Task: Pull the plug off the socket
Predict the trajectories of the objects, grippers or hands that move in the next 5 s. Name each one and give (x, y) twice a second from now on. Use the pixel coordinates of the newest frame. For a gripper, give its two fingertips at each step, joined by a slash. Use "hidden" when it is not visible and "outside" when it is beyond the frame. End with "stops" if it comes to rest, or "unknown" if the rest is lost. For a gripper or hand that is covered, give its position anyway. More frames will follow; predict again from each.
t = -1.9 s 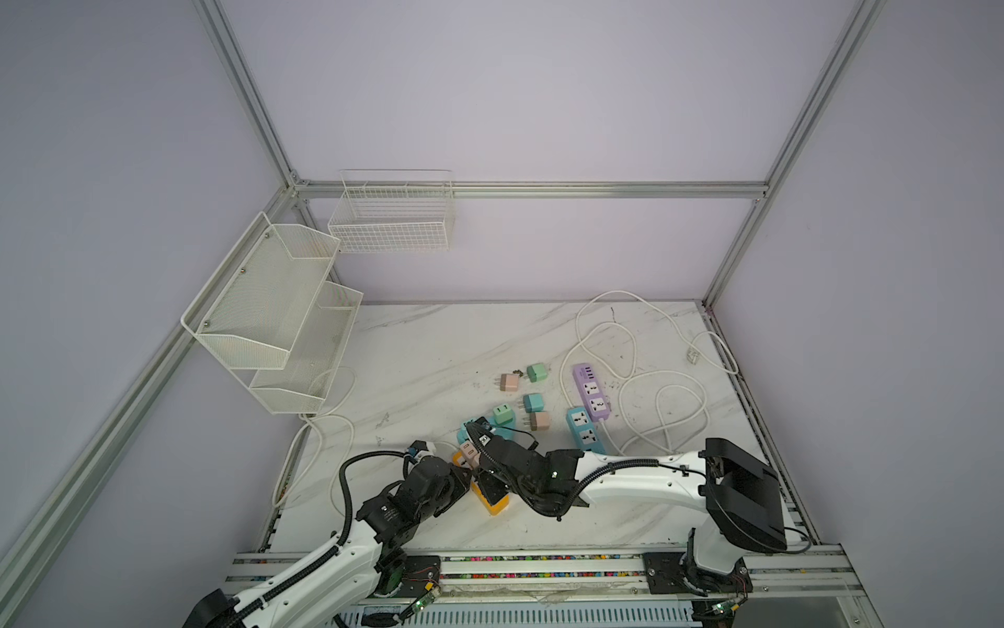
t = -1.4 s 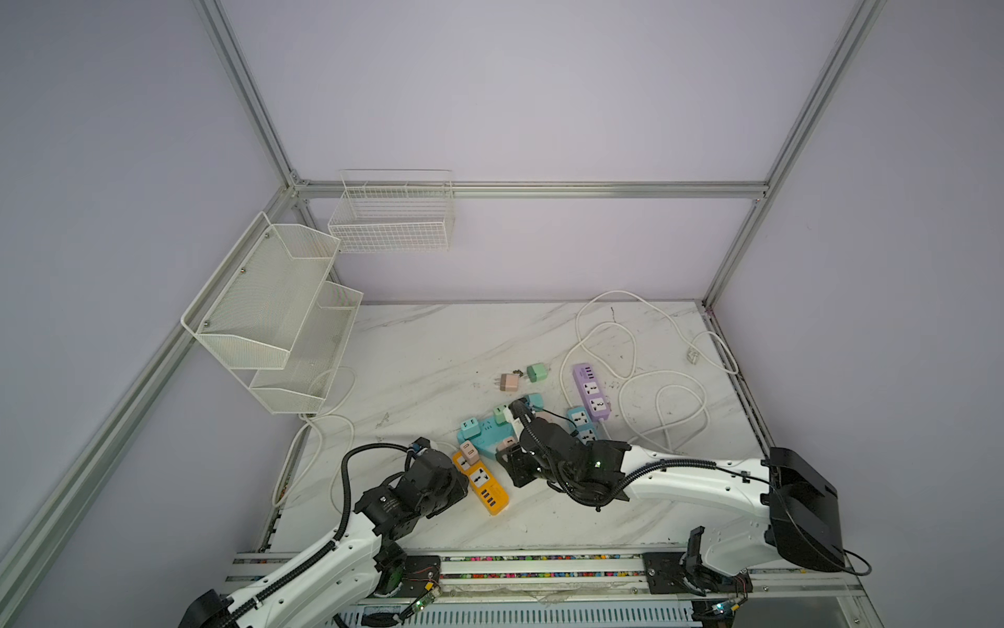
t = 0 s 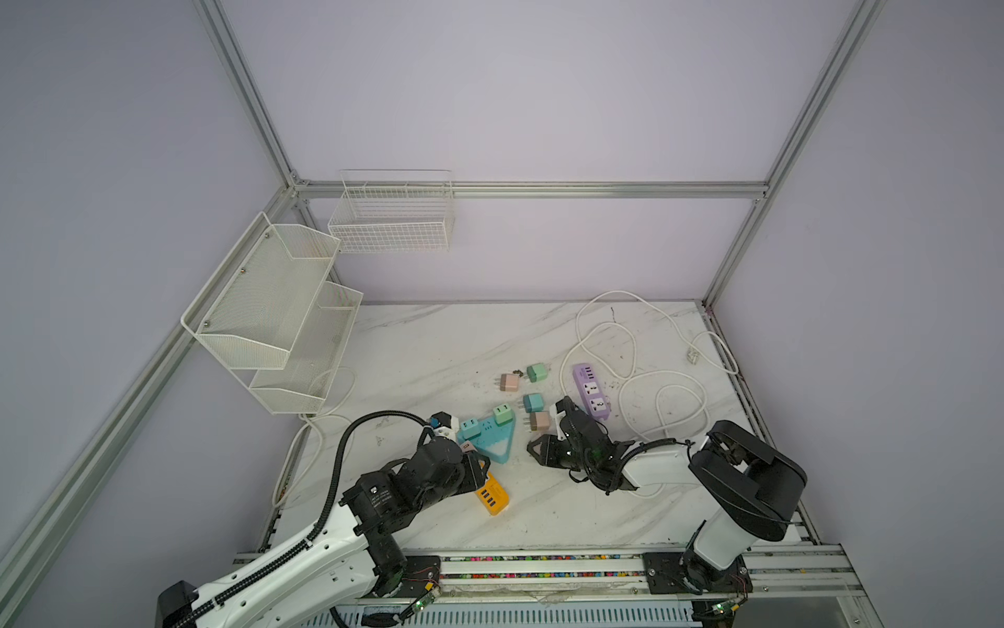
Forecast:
robot's left gripper: (474, 465)/(490, 461) (470, 462)/(487, 458) (464, 462)/(482, 459) (446, 469)/(465, 464) (440, 469)/(459, 463) (438, 470)/(455, 461) (434, 472)/(450, 462) (433, 474)/(449, 464) (440, 483)/(454, 473) (450, 482)/(461, 473) (453, 485)/(462, 478)
robot's right gripper: (528, 448)/(536, 449) (527, 444)/(538, 445) (533, 444)/(551, 445) (518, 443)/(540, 439) (485, 460)/(508, 448) (465, 474)/(484, 461) (461, 464)/(475, 456) (460, 459)/(470, 452) (461, 461)/(470, 454) (462, 474)/(471, 467) (462, 475)/(471, 468)

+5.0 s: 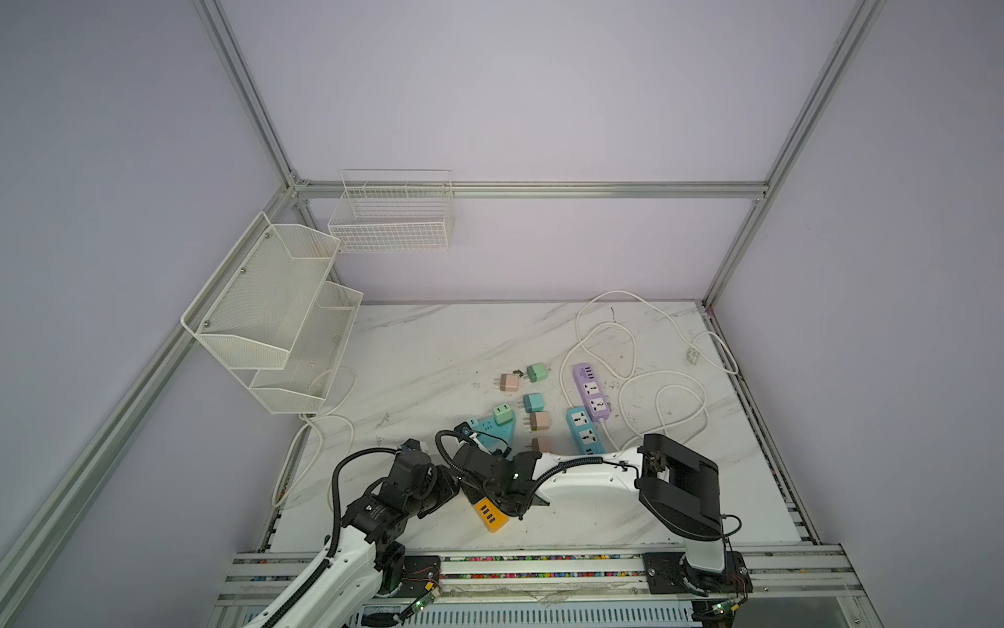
pink plug: hidden hidden hidden hidden hidden hidden (488, 435) (501, 440) (525, 449) (549, 459) (556, 460)
robot's left gripper: (453, 485)/(462, 478) (455, 486)/(462, 480) (455, 486)/(462, 481) (457, 486)/(464, 481) (457, 485)/(464, 480) (457, 485)/(464, 480) (457, 485)/(463, 479) (451, 483)/(460, 477) (457, 471)/(469, 465) (472, 477)/(486, 473) (476, 475)/(490, 471)
robot's right gripper: (462, 475)/(471, 468) (463, 476)/(472, 468) (463, 476)/(472, 469) (464, 474)/(473, 467) (464, 473)/(473, 466) (463, 472)/(472, 465) (463, 462)/(473, 455) (505, 438)/(515, 434) (536, 454)/(545, 452) (545, 461)/(553, 461) (546, 458)/(553, 458)

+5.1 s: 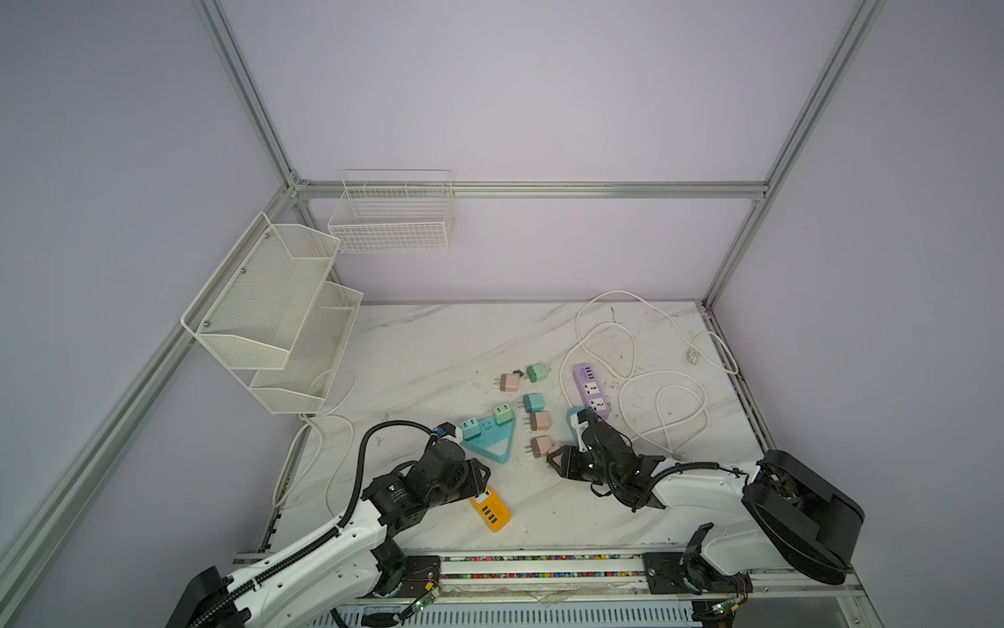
teal triangular socket: (493, 438) (493, 438) (493, 438) (492, 438) (491, 438) (487, 444) (479, 457) (478, 457) (478, 455) (489, 449) (502, 443)
robot's left gripper: (476, 476)/(490, 471) (473, 473)/(488, 468) (469, 464)/(485, 460) (464, 460)/(480, 455) (465, 453)/(480, 447) (464, 446)/(478, 439) (460, 443)/(474, 436) (460, 444)/(473, 437) (463, 446)/(476, 439) (466, 449)/(481, 441) (470, 446)/(485, 438)
robot's right gripper: (549, 458)/(556, 459) (547, 457)/(559, 458) (550, 456)/(571, 456) (531, 428)/(553, 423) (491, 410)/(512, 403) (478, 422)/(497, 413) (475, 440)/(493, 427) (476, 441)/(491, 426) (484, 440)/(495, 429) (502, 441)/(511, 437) (502, 440)/(517, 436)

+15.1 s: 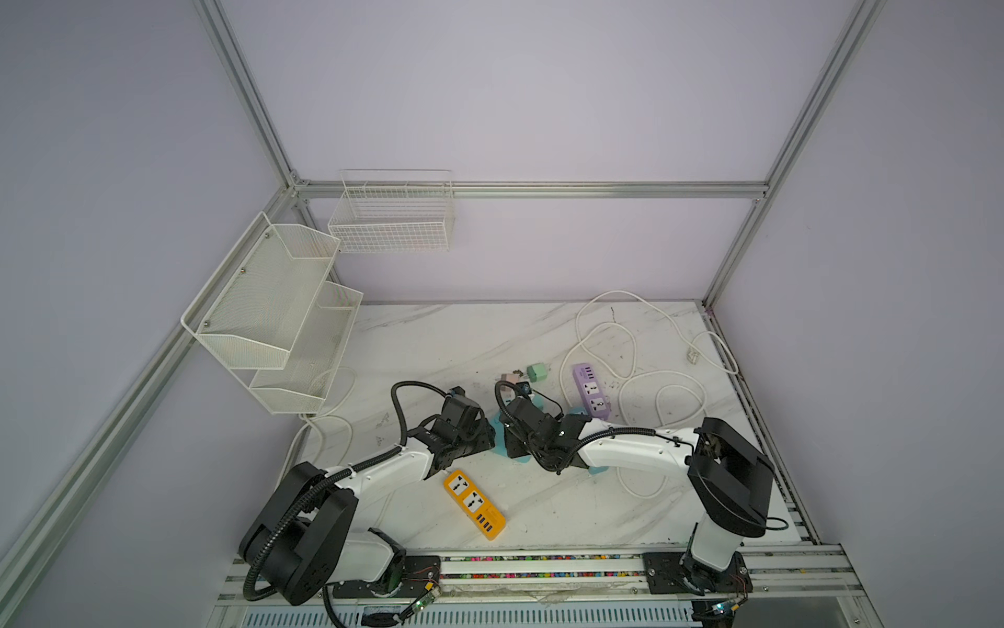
robot's right gripper: (504, 436)/(520, 431) (508, 442)/(517, 439) (510, 439)/(520, 437) (511, 439)/(521, 437) (510, 439)/(520, 436) (509, 436)/(518, 434) (539, 436)/(548, 435) (555, 411)/(563, 412) (550, 384)/(558, 385) stops

